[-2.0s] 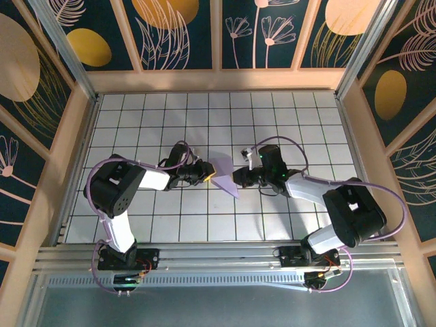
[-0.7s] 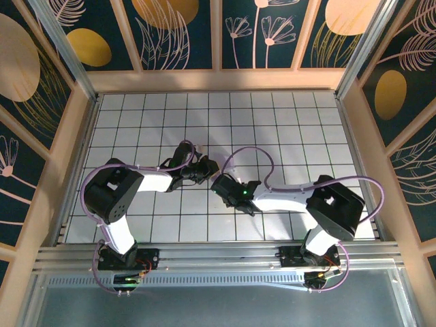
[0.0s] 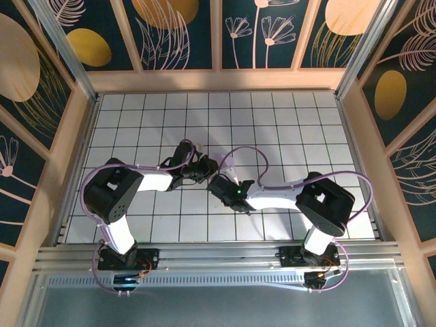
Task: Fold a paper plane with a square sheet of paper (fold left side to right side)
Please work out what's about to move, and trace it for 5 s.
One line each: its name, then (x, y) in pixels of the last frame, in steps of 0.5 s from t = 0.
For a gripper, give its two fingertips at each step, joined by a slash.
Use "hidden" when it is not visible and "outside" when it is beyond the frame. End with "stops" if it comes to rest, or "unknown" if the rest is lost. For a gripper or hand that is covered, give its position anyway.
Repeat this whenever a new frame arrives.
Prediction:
robot's left gripper: (219, 169)/(220, 168) (214, 168)/(219, 164) (189, 157)/(196, 150) (194, 171)/(201, 165) (206, 183)/(213, 178) (216, 182)/(222, 178) stops
robot's right gripper: (230, 191)/(235, 189) (233, 190)/(233, 190) (232, 191)/(232, 191) (233, 195)/(234, 195) (232, 198)/(232, 198) (231, 197)/(231, 197) (231, 199)/(231, 199) (230, 200)/(230, 199) (229, 199)/(231, 199) (231, 189)/(237, 188) (229, 191)/(235, 191)

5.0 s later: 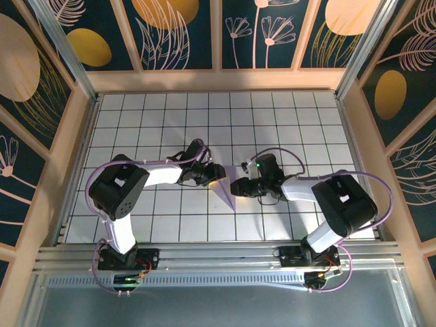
robot's left gripper: (216, 180)/(224, 176) (216, 180)/(224, 176) (216, 180)/(224, 176) (216, 180)/(224, 176) (216, 180)/(224, 176) (216, 179)/(224, 176) (219, 166)/(223, 164) (226, 179)/(226, 179) stops
robot's right gripper: (229, 191)/(235, 191) (228, 187)/(230, 187) (232, 188)/(232, 188) (233, 189)/(233, 189) (233, 188)/(233, 188) (233, 189)/(233, 189) (233, 189)/(233, 189) (234, 189)/(234, 189) (234, 189)/(234, 189) (234, 187)/(236, 187) (237, 178)/(239, 178)

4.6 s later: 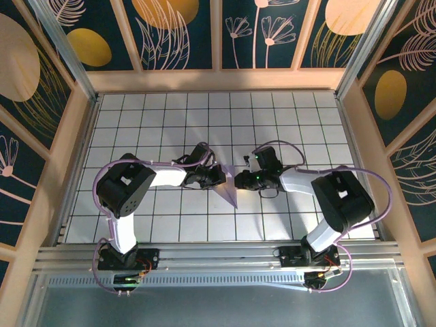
robot's right gripper: (234, 184)/(238, 184) (236, 180)/(236, 180) (229, 200)/(229, 200) (232, 206)/(232, 206) (232, 205)/(232, 205) (233, 207)/(233, 207) (234, 208)/(234, 208) (237, 212)/(237, 212) (231, 199)/(232, 199) stops

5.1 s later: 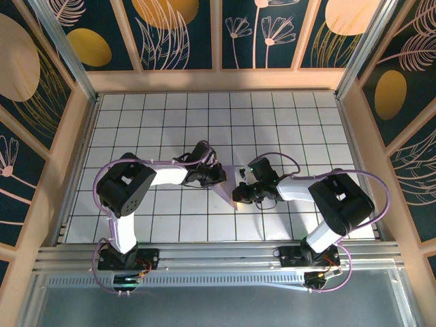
robot's left gripper: (224, 180)/(225, 179) (224, 181)/(224, 181) (230, 187)/(230, 187) (230, 185)/(230, 185) (226, 178)/(226, 178) (220, 167)/(220, 167) (206, 156)/(206, 156) (223, 172)/(223, 172) stops
robot's right gripper: (232, 199)/(233, 199) (233, 199)/(233, 199) (233, 200)/(233, 200) (233, 200)/(233, 200) (231, 199)/(231, 199) (230, 198)/(230, 198) (230, 197)/(230, 197) (230, 197)/(230, 197) (229, 197)/(229, 197) (224, 192)/(224, 192) (224, 188)/(224, 188)

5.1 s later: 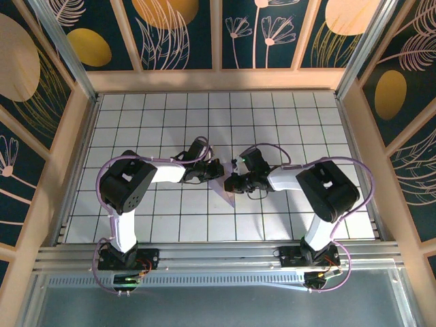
purple paper: (222, 179) (222, 179) (222, 179) (222, 180) (222, 180) (222, 180) (222, 180) (222, 180) (222, 180) (224, 172) (222, 151)
robot's left gripper: (222, 173)/(222, 173) (222, 173)/(222, 173) (222, 173)/(222, 173) (222, 174)/(222, 174) (222, 174)/(222, 174) (223, 174)/(223, 174) (204, 153)/(210, 151) (193, 161)/(200, 157) (193, 161)/(199, 158) (190, 157)/(200, 152) (201, 143)/(205, 142)
robot's right gripper: (224, 189)/(224, 189) (226, 192)/(227, 192) (228, 198)/(229, 198) (230, 202)/(230, 202) (233, 206)/(233, 206) (240, 213)/(240, 213) (234, 183)/(240, 183) (229, 178)/(235, 178) (228, 178)/(232, 178) (230, 173)/(230, 173) (233, 146)/(233, 146)

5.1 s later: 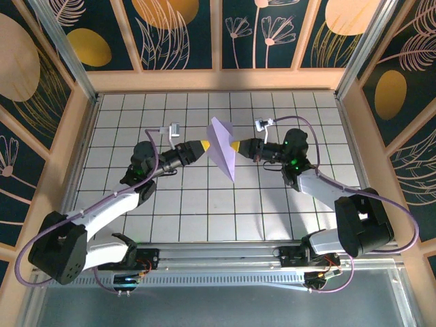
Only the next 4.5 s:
purple paper: (221, 146) (218, 150) (218, 151) (219, 150) (222, 149) (224, 148) (225, 147) (228, 141) (234, 145) (231, 162)
robot's left gripper: (205, 144)/(208, 143) (218, 146)/(220, 146) (218, 145)/(218, 145) (219, 144)/(219, 144) (223, 141)/(223, 141) (225, 143)/(225, 143) (221, 142)/(224, 142) (185, 134)/(194, 133) (142, 147)/(156, 140) (133, 152)/(147, 143)
robot's right gripper: (232, 145)/(232, 145) (226, 149)/(226, 149) (227, 149)/(228, 149) (237, 157)/(242, 154) (230, 166)/(233, 164) (228, 155)/(229, 153) (231, 152)/(231, 152) (233, 146)/(233, 146) (231, 148)/(231, 148) (232, 162)/(232, 162)

